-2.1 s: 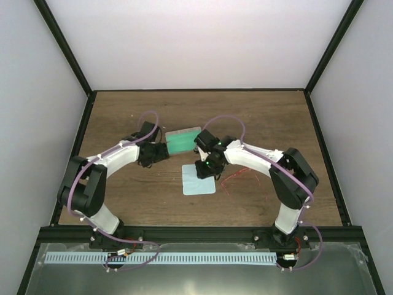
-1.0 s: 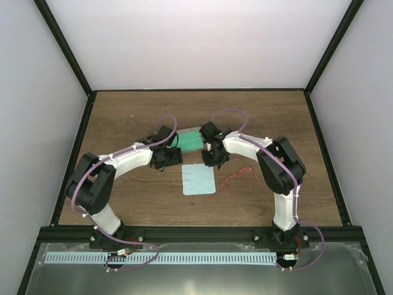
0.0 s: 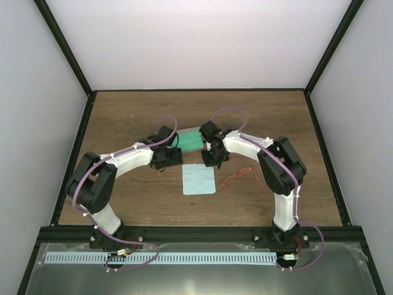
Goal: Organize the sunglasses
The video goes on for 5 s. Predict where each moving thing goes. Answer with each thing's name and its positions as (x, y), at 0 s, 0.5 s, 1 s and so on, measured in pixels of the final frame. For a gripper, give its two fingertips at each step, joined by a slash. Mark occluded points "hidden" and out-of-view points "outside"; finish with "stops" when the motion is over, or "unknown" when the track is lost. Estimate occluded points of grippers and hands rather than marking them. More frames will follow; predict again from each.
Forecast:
robot's left gripper: (168, 163)/(182, 160) (176, 167)/(187, 165) (183, 166)/(188, 165) (185, 166)/(188, 166) (186, 166)/(186, 166) (186, 166)/(186, 166) (187, 166)/(187, 166) (188, 170)/(188, 170) (187, 174)/(187, 174) stops
robot's right gripper: (210, 164)/(210, 164) (210, 164)/(210, 164) (210, 164)/(210, 164) (210, 164)/(210, 164) (209, 164)/(209, 164) (209, 164)/(209, 164) (207, 162)/(207, 162) (207, 168)/(207, 168) (209, 173)/(209, 173) stops

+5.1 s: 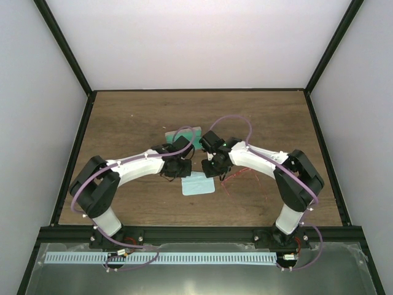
robot's left gripper: (185, 173)/(186, 173) (186, 171)/(186, 171) (186, 171)/(186, 171) (186, 177)/(186, 177) (186, 179)/(186, 179) (187, 182)/(187, 182) (187, 184)/(187, 184) (187, 185)/(187, 185) (184, 187)/(186, 187) (181, 184)/(183, 184) (180, 184)/(182, 184)
robot's right gripper: (209, 173)/(209, 173) (210, 172)/(210, 172) (210, 172)/(210, 172) (211, 176)/(211, 176) (211, 180)/(211, 180) (212, 181)/(212, 181) (212, 182)/(212, 182) (213, 185)/(213, 185) (209, 184)/(216, 182) (206, 182)/(208, 182) (206, 186)/(208, 186)

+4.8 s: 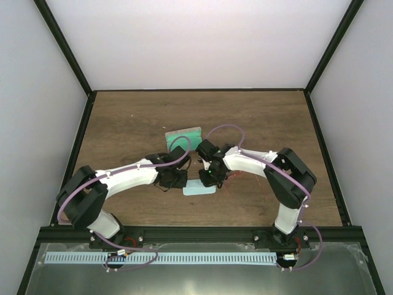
robot's left gripper: (180, 184)/(182, 184) (180, 184)/(182, 185) (181, 181)/(183, 181) (181, 181)/(183, 181) (180, 182)/(182, 182) (179, 182)/(181, 182) (179, 171)/(182, 171) (176, 178)/(184, 178) (175, 179)/(183, 179) (175, 182)/(183, 182) (180, 186)/(188, 186)
robot's right gripper: (206, 185)/(207, 184) (205, 187)/(207, 187) (208, 182)/(212, 181) (211, 186)/(214, 185) (209, 190)/(211, 189) (207, 191)/(210, 190) (208, 192)/(213, 190) (210, 184)/(217, 183) (210, 186)/(214, 185) stops

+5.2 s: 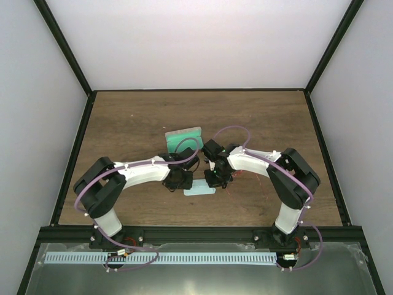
light blue cleaning cloth: (199, 187) (199, 187) (199, 187) (199, 187) (199, 187) (199, 187) (199, 187) (199, 187) (199, 186) (198, 182) (195, 172)
robot's left gripper: (181, 186)/(188, 186) (183, 178)/(191, 177) (190, 183)/(192, 183) (188, 186)/(190, 186) (185, 183)/(189, 183) (182, 183)/(190, 183) (182, 188)/(189, 188) (185, 189)/(187, 189) (186, 189)/(186, 189) (189, 180)/(189, 180) (185, 172)/(186, 172)
robot's right gripper: (212, 186)/(212, 186) (212, 186)/(212, 186) (212, 186)/(212, 186) (212, 186)/(212, 186) (212, 186)/(212, 186) (212, 186)/(212, 186) (212, 186)/(212, 186) (212, 186)/(212, 186) (212, 186)/(212, 186) (210, 182)/(210, 182) (205, 171)/(205, 171)

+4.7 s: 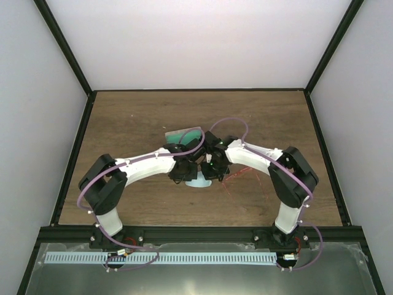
light blue cleaning cloth: (198, 179) (193, 167) (188, 150) (187, 143) stops
robot's left gripper: (188, 177)/(188, 177) (183, 166)/(183, 166) (177, 151)/(177, 151) (175, 146)/(175, 146) (174, 146)/(174, 146) (172, 147)/(172, 147) (172, 147)/(172, 147) (171, 149)/(172, 149) (170, 148)/(175, 147) (176, 145)/(176, 145) (178, 148)/(178, 148)
robot's right gripper: (208, 179)/(208, 179) (202, 165)/(202, 165) (198, 147)/(198, 147) (196, 139)/(196, 139) (198, 141)/(198, 141) (197, 142)/(197, 142) (196, 143)/(197, 143) (195, 143)/(200, 142) (194, 136)/(197, 136) (190, 143)/(190, 143) (190, 146)/(190, 146)

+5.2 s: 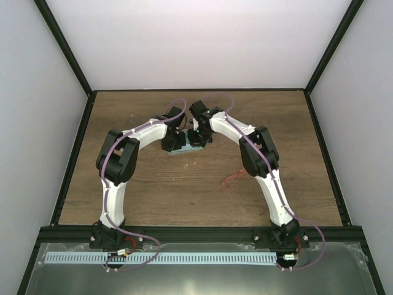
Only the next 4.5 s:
robot's left gripper: (178, 148)/(178, 148) (178, 148)/(178, 148) (178, 148)/(178, 148) (177, 146)/(177, 146) (178, 140)/(184, 139) (217, 154)/(227, 161) (230, 165)/(238, 171) (233, 167)/(237, 171) (233, 168)/(236, 172) (229, 169)/(236, 176)
robot's right gripper: (193, 146)/(193, 146) (201, 143)/(201, 143) (193, 138)/(193, 138) (192, 141)/(192, 141) (206, 146)/(208, 146) (255, 139)/(258, 141) (262, 148)/(265, 150) stops

